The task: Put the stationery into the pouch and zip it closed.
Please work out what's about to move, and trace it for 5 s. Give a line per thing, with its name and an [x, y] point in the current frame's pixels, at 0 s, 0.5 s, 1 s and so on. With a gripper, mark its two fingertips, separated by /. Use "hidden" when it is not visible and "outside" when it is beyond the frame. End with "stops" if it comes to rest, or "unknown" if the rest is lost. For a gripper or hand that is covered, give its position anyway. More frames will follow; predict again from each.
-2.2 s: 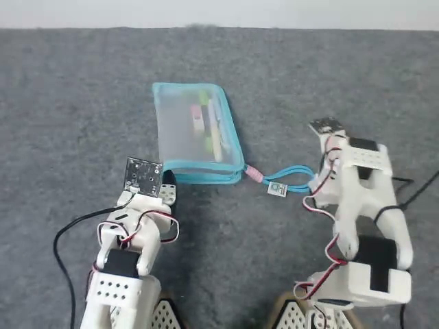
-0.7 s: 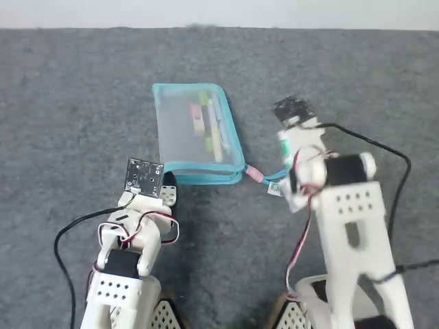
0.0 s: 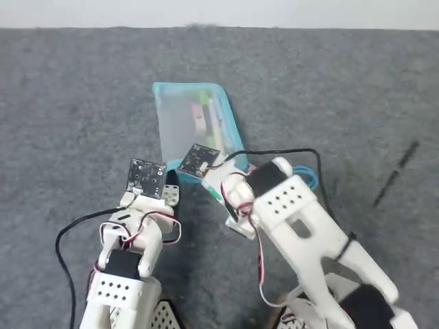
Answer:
translucent blue zipper pouch: [198, 133] [193, 132] [187, 131] [190, 131] [195, 132] [195, 132] [195, 132] [195, 132] [218, 138] [224, 150] [222, 154]
green and white glue stick: [215, 193] hidden hidden hidden [193, 128] [195, 128] [195, 128] [195, 127] [219, 120] [221, 122] [220, 123]
left gripper: [167, 169]/[172, 169] [170, 169]/[176, 170] [174, 169]/[179, 170] [176, 170]/[181, 171] [177, 171]/[182, 172] [177, 171]/[182, 172] [177, 171]/[182, 172] [170, 170]/[176, 170] [167, 170]/[173, 171] [158, 170]/[163, 171] [151, 169]/[156, 171]
right gripper: [214, 190]/[222, 182] [204, 167]/[214, 160] [195, 144]/[205, 138] [203, 128]/[215, 122] [236, 134]/[249, 127] [242, 152]/[252, 146] [242, 155]/[248, 151] [247, 157]/[253, 154] [231, 181]/[236, 178] [214, 204]/[218, 200] [215, 215]/[219, 210]

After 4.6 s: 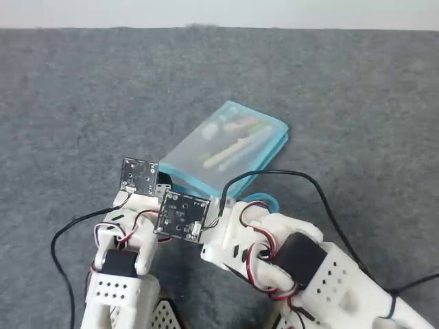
translucent blue zipper pouch: [224, 152] [222, 155] [219, 156] [215, 154] [201, 147] [193, 141] [191, 139] [189, 136] [196, 139] stops
green and white glue stick: [219, 123] [219, 123] [214, 120] [207, 118] [190, 114] [179, 111] [175, 111] [171, 110] [181, 111] stops
left gripper: [156, 170]/[160, 171] [151, 170]/[156, 171] [153, 172]/[158, 173] [151, 171]/[156, 173] [141, 168]/[146, 169] [135, 166]/[140, 166] [135, 165]/[141, 165] [136, 164]/[141, 164] [139, 165]/[145, 165] stops
right gripper: [211, 208]/[215, 204] [211, 216]/[215, 212] [201, 228]/[204, 224] [230, 239]/[234, 234] [216, 218]/[220, 214] [206, 202]/[211, 198] [203, 192]/[208, 188] [200, 182]/[205, 178] [193, 195]/[206, 186] [204, 199]/[223, 180] [216, 193]/[237, 167]

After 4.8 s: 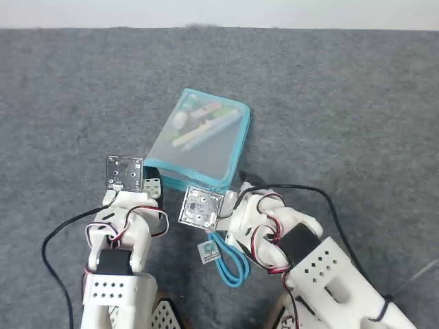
translucent blue zipper pouch: [199, 141] [194, 139] [188, 138] [183, 137] [177, 137] [170, 136] [164, 135] [160, 136] stops
green and white glue stick: [185, 112] [177, 112] [170, 113] [160, 115] [145, 122] [134, 124] [130, 121] [129, 119] stops
left gripper: [141, 165]/[146, 166] [140, 165]/[146, 165] [140, 165]/[146, 165] [140, 164]/[147, 164] [140, 162]/[157, 164] [128, 161]/[154, 162] [111, 160]/[132, 158] [113, 157]/[120, 159] stops
right gripper: [217, 199]/[240, 171] [215, 184]/[233, 162] [213, 169]/[226, 152] [211, 156]/[220, 144] [211, 151]/[217, 143] [211, 147]/[215, 143] [207, 149]/[213, 142] [200, 154]/[218, 134] [201, 163]/[235, 122] [190, 162]/[216, 129] [183, 155]/[196, 138]

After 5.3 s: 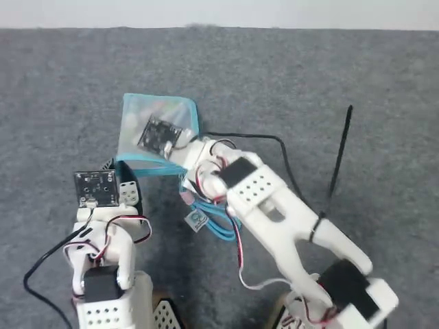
translucent blue zipper pouch: [158, 135] [185, 95] [188, 120] [188, 120] [187, 119] [187, 119] [187, 119] [187, 120] [193, 128] [195, 134] [195, 135]
green and white glue stick: [131, 114] [156, 74] [157, 108] [157, 108] [157, 107] [157, 108] [156, 107] [155, 107] [159, 112] [160, 115] [160, 116]
left gripper: [113, 158]/[120, 160] [114, 160]/[141, 158] [136, 166]/[163, 165] [131, 163]/[156, 162] [131, 163]/[156, 162] [131, 163]/[156, 162] [131, 163]/[156, 162] [131, 163]/[156, 162] [127, 164]/[165, 168] [120, 161]/[162, 164] [122, 161]/[164, 164]
right gripper: [186, 147]/[191, 142] [221, 123]/[226, 120] [219, 137]/[226, 132] [231, 140]/[243, 135] [234, 140]/[251, 138] [234, 149]/[247, 147] [236, 143]/[245, 141] [238, 138]/[244, 136] [247, 147]/[253, 145] [249, 157]/[255, 154] [248, 160]/[254, 157]

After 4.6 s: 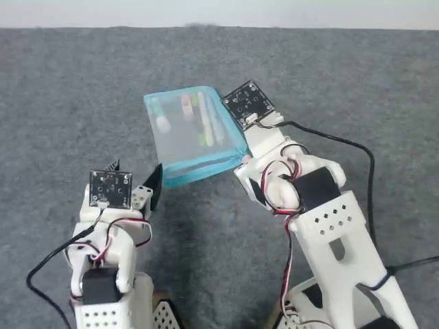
translucent blue zipper pouch: [195, 135] [195, 135] [194, 135] [189, 139] [180, 142] [183, 144] [183, 144] [186, 143] [189, 143] [189, 143] [176, 145]
green and white glue stick: [160, 116] [161, 116] [161, 117] [161, 119] [159, 114] [164, 116] [166, 116] [171, 116] [177, 116] [179, 116] [167, 116]
left gripper: [119, 160]/[161, 163] [123, 161]/[165, 164] [128, 162]/[168, 165] [139, 164]/[158, 167] [134, 165]/[140, 167] [138, 169]/[143, 171] [138, 169]/[143, 171] [138, 169]/[144, 170] [139, 169]/[144, 170] [137, 168]/[142, 170] [125, 167]/[130, 170]
right gripper: [249, 159]/[254, 156] [248, 160]/[253, 158] [247, 162]/[252, 159] [239, 172]/[245, 169] [232, 191]/[236, 188] [222, 200]/[227, 196] [218, 198]/[223, 194] [206, 198]/[211, 193] [194, 198]/[199, 193] [190, 198]/[196, 192] [218, 198]/[228, 190]

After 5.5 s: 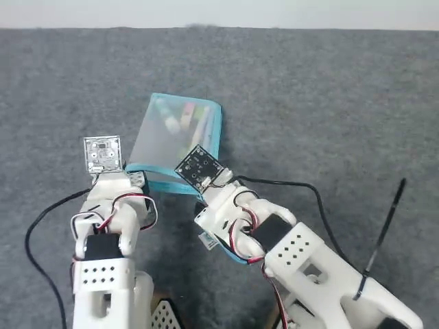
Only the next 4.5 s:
translucent blue zipper pouch: [176, 145] [176, 145] [177, 146] [177, 146] [178, 147] [177, 146] [180, 134] [185, 114] [188, 110] [186, 126]
left gripper: [125, 167]/[130, 170] [125, 167]/[130, 170] [125, 167]/[130, 170] [125, 167]/[130, 170] [125, 167]/[130, 170] [125, 167]/[130, 170] [129, 167]/[141, 170] [135, 167]/[160, 169] [146, 169]/[175, 172] [164, 174]/[183, 179]
right gripper: [202, 203]/[213, 193] [182, 218]/[188, 212] [191, 211]/[205, 190] [200, 203]/[222, 168] [193, 193]/[214, 154] [190, 178]/[202, 158] [196, 161]/[202, 154] [206, 142]/[211, 137] [210, 139]/[215, 135] [205, 159]/[211, 155]

